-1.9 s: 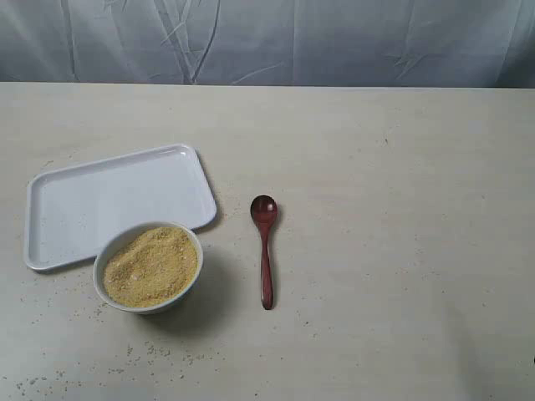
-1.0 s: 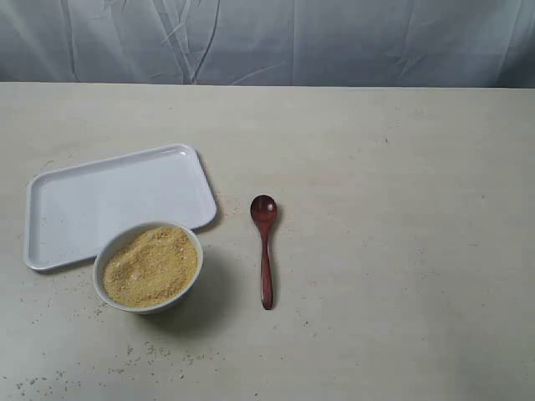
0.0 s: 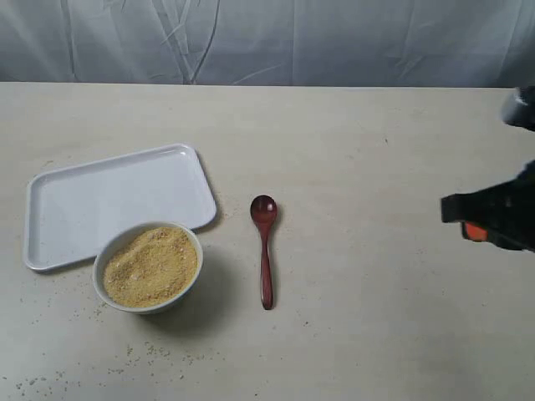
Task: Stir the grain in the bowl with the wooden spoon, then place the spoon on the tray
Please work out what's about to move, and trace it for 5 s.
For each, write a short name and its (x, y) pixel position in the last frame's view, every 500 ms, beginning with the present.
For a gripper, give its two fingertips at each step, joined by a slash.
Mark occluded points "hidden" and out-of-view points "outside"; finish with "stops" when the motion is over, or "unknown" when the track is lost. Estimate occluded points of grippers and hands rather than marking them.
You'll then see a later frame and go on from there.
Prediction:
dark red wooden spoon: (264, 251) (264, 251) (264, 251) (265, 251) (254, 243) (191, 218) (188, 259) (186, 259) (184, 259) (182, 258) (179, 253)
robot's right gripper: (468, 221)/(468, 221) (254, 256)/(254, 256) (260, 249)/(261, 249) (249, 266)/(279, 262) (268, 263)/(280, 260) (203, 255)/(212, 244) (208, 276)/(215, 263) (197, 275)/(214, 246) (219, 334)/(219, 333) (238, 267)/(239, 267) (215, 221)/(215, 221)

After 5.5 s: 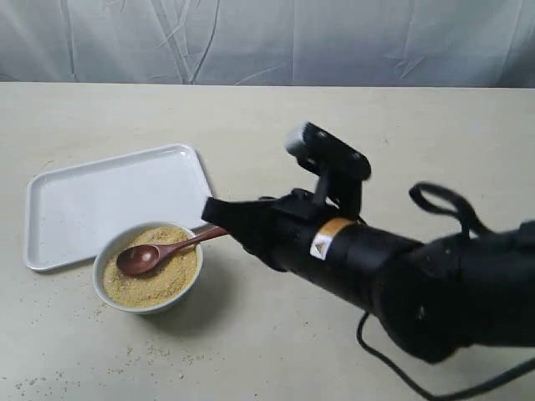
dark red wooden spoon: (176, 247) (176, 247) (176, 247) (177, 233) (177, 209) (185, 198) (179, 212) (151, 202) (130, 223) (165, 217) (187, 202)
white bowl of yellow grain: (148, 268) (148, 268) (148, 268) (148, 268) (148, 268) (148, 268) (148, 268) (148, 268) (150, 266) (161, 257) (161, 257)
robot's right gripper: (233, 213)/(233, 213) (228, 230)/(244, 251) (205, 216)/(225, 243) (225, 215)/(229, 222) (208, 182)/(212, 187) (172, 165)/(180, 163) (165, 184)/(173, 181) (135, 172)/(143, 169) (111, 202)/(120, 199) (142, 173)/(151, 170) (172, 183)/(180, 181)

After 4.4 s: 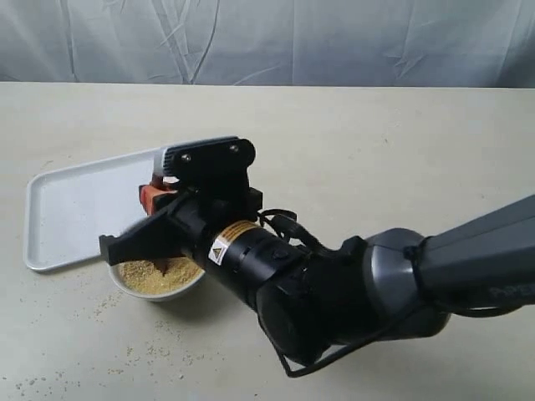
dark red wooden spoon: (159, 220) (191, 204) (171, 197) (167, 193) (174, 192) (160, 166) (146, 142) hidden (137, 198) stops
robot's right gripper: (144, 193)/(153, 190) (177, 178)/(185, 175) (160, 163)/(168, 161) (155, 191)/(163, 189) (166, 157)/(175, 156) (143, 130)/(153, 128) (89, 118)/(95, 112) (117, 149)/(119, 143) (91, 199)/(101, 162) (127, 148)/(128, 147) (315, 157)/(316, 157)

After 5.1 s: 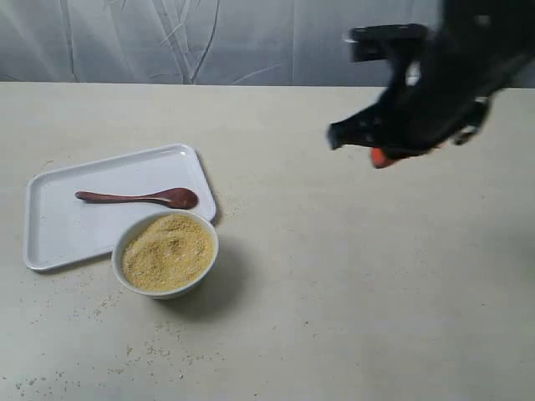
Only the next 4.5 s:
robot's right gripper: (371, 156)/(371, 156) outside outside outside outside outside outside stops

